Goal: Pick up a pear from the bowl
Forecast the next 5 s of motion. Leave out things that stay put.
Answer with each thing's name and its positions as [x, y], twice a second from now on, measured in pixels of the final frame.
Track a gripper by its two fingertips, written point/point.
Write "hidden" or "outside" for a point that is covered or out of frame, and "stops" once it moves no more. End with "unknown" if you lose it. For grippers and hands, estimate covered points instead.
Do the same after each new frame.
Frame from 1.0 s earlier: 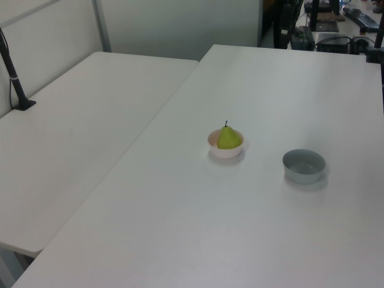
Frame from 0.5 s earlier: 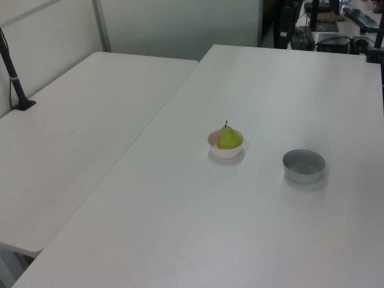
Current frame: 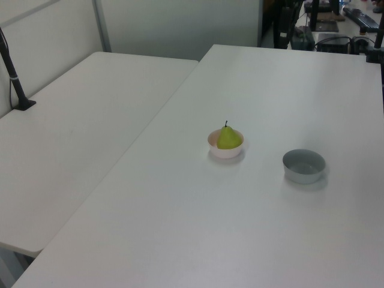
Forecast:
green pear: [229, 139] [229, 139] [229, 139] [229, 139] [229, 139] [229, 139] [229, 139] [229, 139] [228, 132] [237, 111] [259, 81]
gripper: [289, 37]/[282, 45] [287, 39]/[283, 48] [275, 58]/[277, 69] [252, 78]/[252, 91] [236, 103]/[235, 118] [230, 117]/[229, 133] [228, 126]/[227, 141] [226, 132]/[225, 141] [224, 125]/[224, 133] [233, 101]/[233, 109] [255, 71]/[254, 78]

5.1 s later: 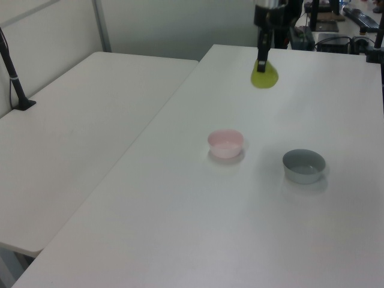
green pear: [264, 75] [276, 58] [282, 52] [276, 59] [258, 75] [251, 89] [251, 95] stops
gripper: [262, 65]/[261, 71] [275, 48]/[274, 53] [284, 40]/[283, 45] [273, 51]/[272, 56] [258, 66]/[256, 72] [250, 83]/[248, 89] [251, 88]/[249, 94] [251, 88]/[249, 95] [252, 70]/[248, 81] [282, 40]/[277, 49] [298, 29]/[291, 37]

